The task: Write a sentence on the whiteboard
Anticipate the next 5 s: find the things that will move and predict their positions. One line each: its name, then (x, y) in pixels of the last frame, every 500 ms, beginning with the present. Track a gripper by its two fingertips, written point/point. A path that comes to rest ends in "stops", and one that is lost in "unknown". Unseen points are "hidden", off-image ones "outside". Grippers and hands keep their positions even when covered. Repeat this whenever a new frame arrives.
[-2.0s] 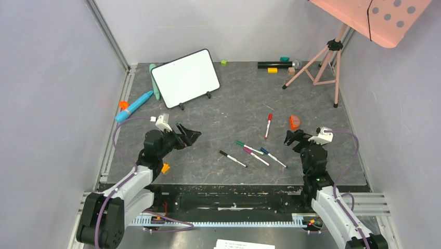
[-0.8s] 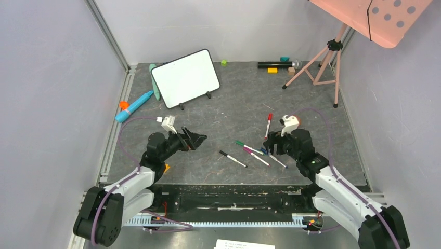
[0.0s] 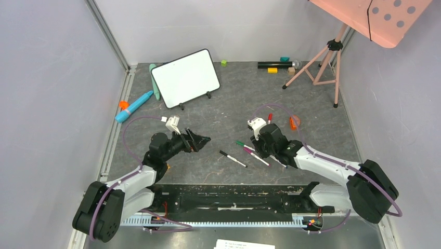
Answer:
green marker with white barrel: (252, 149) (252, 149) (249, 143) (227, 141) (221, 148) (220, 147) (221, 143) (223, 137) stops
green marker cap: (240, 143) (240, 143) (240, 134) (219, 132) (212, 140) (210, 138) (211, 135) (212, 129) (214, 129) (214, 128) (216, 131)
robot's left gripper: (199, 138)/(209, 138) (199, 138)/(210, 138) (200, 138)/(210, 139) (205, 135)/(211, 134) (209, 133)/(212, 133) (213, 136)/(213, 136) (213, 130)/(214, 130) (216, 126)/(216, 126) (219, 127)/(219, 127) stops
robot's right gripper: (256, 150)/(259, 148) (257, 153)/(259, 151) (253, 148)/(253, 148) (232, 148)/(232, 148) (226, 153)/(226, 153) (224, 152)/(224, 152) (223, 150)/(231, 141) (226, 139)/(229, 136) (221, 136)/(222, 135) (220, 136)/(221, 135) (224, 138)/(224, 138)

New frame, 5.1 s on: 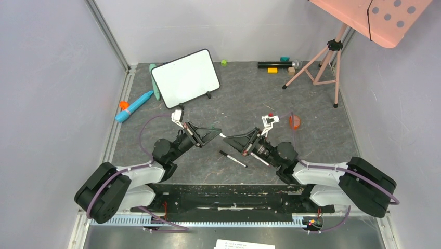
green marker with white barrel: (227, 138) (249, 139) (269, 141) (271, 139) (269, 138) (265, 139) (261, 137) (258, 134) (254, 131) (252, 131) (250, 131)
green marker cap: (216, 131) (218, 128) hidden hidden hidden hidden (165, 136) stops
robot's left gripper: (219, 127)/(219, 127) (215, 122)/(215, 122) (202, 132)/(202, 131) (161, 139)/(161, 139) (156, 142)/(157, 141) (158, 139)/(170, 126) (148, 111)/(159, 98) (148, 102)/(159, 93) (153, 93)/(163, 87) (159, 88)/(166, 85) (168, 87)/(169, 87)
robot's right gripper: (224, 138)/(224, 138) (248, 144)/(248, 143) (268, 138)/(269, 138) (268, 138)/(269, 138) (266, 137)/(267, 137) (263, 137)/(264, 137) (258, 136)/(259, 136) (256, 132)/(257, 132) (252, 130)/(253, 130) (250, 130)/(251, 130) (248, 129)/(249, 129)

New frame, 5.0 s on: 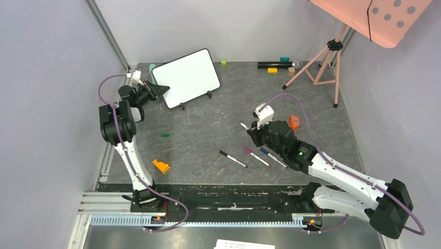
small whiteboard: (186, 78) (188, 78) (193, 81) (206, 93) (200, 84) (199, 87) (202, 92) (222, 103) stops
robot's left gripper: (168, 88)/(169, 87) (170, 87)/(170, 87) (177, 92)/(177, 92) (188, 103)/(188, 103) (182, 93)/(182, 93) (180, 94)/(180, 94) (183, 99)/(183, 99) (199, 105)/(199, 105) (198, 103)/(198, 103) (197, 99)/(196, 103) (186, 101)/(186, 105)

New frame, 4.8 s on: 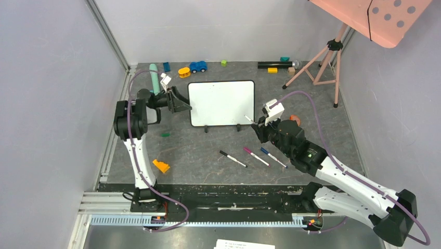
small whiteboard: (221, 103) (221, 103) (221, 103) (221, 103) (222, 104) (226, 105) (230, 107) (234, 112) (236, 117) stops
green marker with white barrel: (254, 124) (255, 124) (255, 123) (256, 124) (258, 126) (261, 127) stops
robot's left gripper: (192, 103)/(192, 107) (181, 93)/(184, 97) (182, 93)/(186, 95) (191, 97)/(193, 97) (195, 101)/(195, 101) (200, 108)/(200, 108) (206, 115)/(206, 115) (209, 119)/(209, 119) (210, 119)/(210, 119) (210, 118)/(210, 120) (209, 115)/(208, 119)
robot's right gripper: (253, 123)/(253, 123) (253, 124)/(254, 123) (254, 123)/(255, 123) (254, 124)/(255, 124) (256, 126)/(257, 125) (259, 127)/(260, 126) stops

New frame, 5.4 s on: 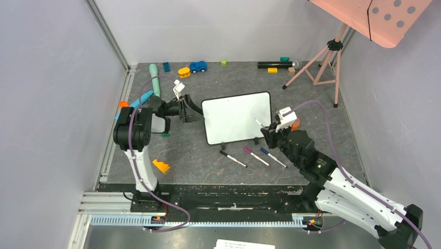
green marker with white barrel: (263, 127) (262, 127) (262, 126) (264, 125) (265, 125) (266, 125) (268, 126) (272, 127) (274, 130) (274, 134) (273, 135)
robot's left gripper: (206, 114)/(205, 118) (183, 110)/(186, 115) (178, 113)/(190, 123) (175, 125)/(188, 131) (179, 128)/(193, 135) (169, 123)/(186, 128) (176, 123)/(189, 126) (185, 131)/(197, 137) (190, 135)/(201, 140) (192, 132)/(202, 139) (198, 123)/(207, 129)
robot's right gripper: (262, 128)/(263, 128) (261, 127)/(262, 127) (261, 126)/(262, 126) (263, 125)/(264, 124) (263, 125)/(264, 124) (264, 126)/(264, 125) (267, 125)/(268, 125) (273, 128)/(274, 127) (273, 130)/(274, 130) (273, 136)/(274, 135) (270, 136)/(271, 135)

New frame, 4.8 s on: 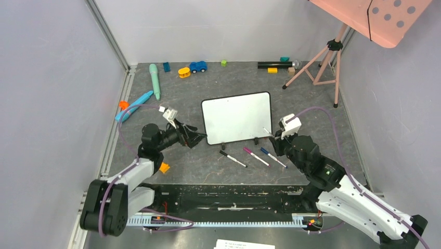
green marker with white barrel: (272, 136) (274, 134) (272, 131) (269, 128) (267, 127) (265, 126) (260, 124) (247, 113) (242, 105) (247, 107) (233, 108)
robot's left gripper: (197, 128)/(206, 134) (196, 117)/(206, 123) (196, 112)/(202, 117) (198, 109)/(201, 114) (199, 107)/(200, 109) (206, 112)/(206, 113) stops
robot's right gripper: (270, 136)/(271, 136) (271, 135)/(272, 134) (270, 131)/(270, 131) (267, 128)/(268, 128) (265, 126)/(266, 126) (263, 126)/(264, 125) (259, 125)/(260, 125) (247, 115)/(248, 114) (237, 102)/(238, 102) (244, 107)/(245, 106) (227, 111)/(228, 111)

